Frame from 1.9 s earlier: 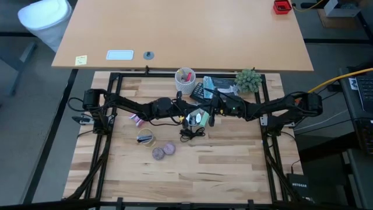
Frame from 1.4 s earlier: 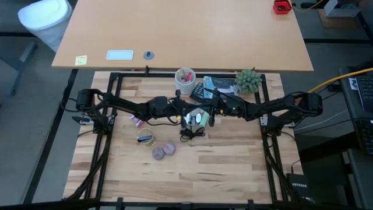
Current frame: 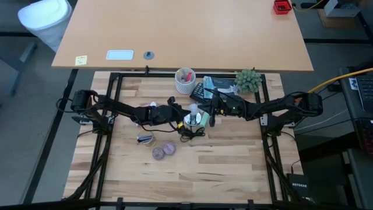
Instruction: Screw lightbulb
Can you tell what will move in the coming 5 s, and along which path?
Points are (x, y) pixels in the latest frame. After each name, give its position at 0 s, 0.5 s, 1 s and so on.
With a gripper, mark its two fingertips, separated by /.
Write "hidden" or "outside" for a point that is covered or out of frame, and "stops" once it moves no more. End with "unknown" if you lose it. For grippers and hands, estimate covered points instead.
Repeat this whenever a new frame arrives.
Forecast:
white light bulb: (194, 109) (193, 109) (193, 109) (193, 109) (193, 109) (190, 108) (179, 106) (171, 101) (167, 99) stops
robot's left gripper: (190, 111)/(190, 111) (189, 108)/(189, 108) (188, 103)/(188, 103) (188, 104)/(188, 104) (189, 113)/(190, 113) (189, 114)/(189, 114) (188, 112)/(188, 112) (188, 112)/(188, 112) (188, 112)/(188, 112) (187, 113)/(187, 113) (186, 108)/(186, 108)

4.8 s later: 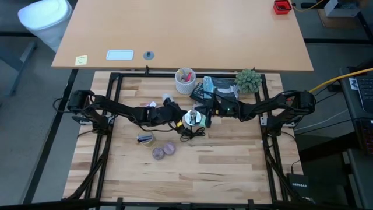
robot's left gripper: (187, 111)/(187, 111) (179, 102)/(179, 102) (169, 101)/(169, 101) (164, 99)/(164, 99) stops
robot's right gripper: (195, 109)/(195, 108) (187, 106)/(188, 101) (174, 103)/(178, 97) (173, 100)/(177, 97) (171, 103)/(175, 99) (171, 104)/(175, 100) (171, 104)/(175, 100) (172, 105)/(176, 101) (172, 110)/(175, 105) (170, 108)/(173, 104) (169, 110)/(171, 108)

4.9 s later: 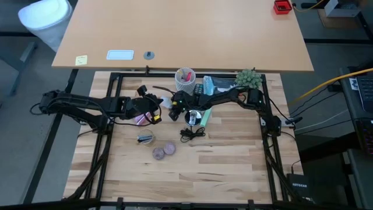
white light bulb: (166, 102) (166, 103) (170, 99) (181, 97) (188, 105) (189, 108) (188, 109) (187, 108) (189, 109) stops
robot's left gripper: (162, 99)/(162, 99) (162, 99)/(162, 99) (162, 99)/(162, 99) (158, 103)/(158, 103) (172, 110)/(172, 110) (182, 114)/(182, 114) (184, 112)/(184, 112) (185, 112)/(185, 112) (185, 112)/(185, 112) (185, 112)/(185, 112) (182, 113)/(182, 113)
robot's right gripper: (170, 109)/(171, 107) (169, 109)/(171, 107) (172, 106)/(174, 103) (186, 103)/(188, 100) (196, 111)/(198, 108) (196, 118)/(198, 114) (196, 117)/(197, 113) (193, 114)/(194, 110) stops

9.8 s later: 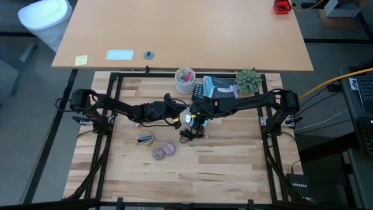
white light bulb: (192, 110) (192, 110) (192, 110) (192, 111) (192, 111) (192, 112) (193, 113) (193, 115) (193, 117) (194, 119) (185, 109)
robot's right gripper: (194, 117)/(195, 113) (194, 118)/(195, 114) (194, 118)/(195, 114) (193, 120)/(196, 113) (193, 120)/(196, 113) (194, 120)/(197, 113) (195, 119)/(197, 112) (197, 120)/(199, 113) (198, 120)/(201, 113) (201, 118)/(204, 111) (202, 118)/(204, 111)

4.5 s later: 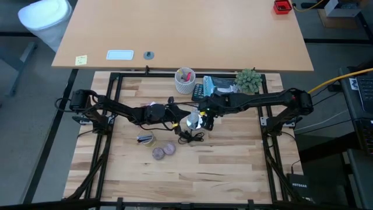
white light bulb: (194, 119) (185, 109) (176, 99) (173, 94) (174, 94) (174, 94) (173, 94) (173, 93) hidden hidden hidden
robot's left gripper: (190, 112)/(190, 112) (190, 112)/(190, 112) (190, 111)/(190, 111) (186, 103)/(186, 104) (171, 94)/(176, 97) (172, 100)/(177, 102) (174, 99)/(179, 100) (173, 98)/(178, 98) (169, 93)/(174, 92) (167, 93)/(172, 92) (166, 90)/(171, 88)

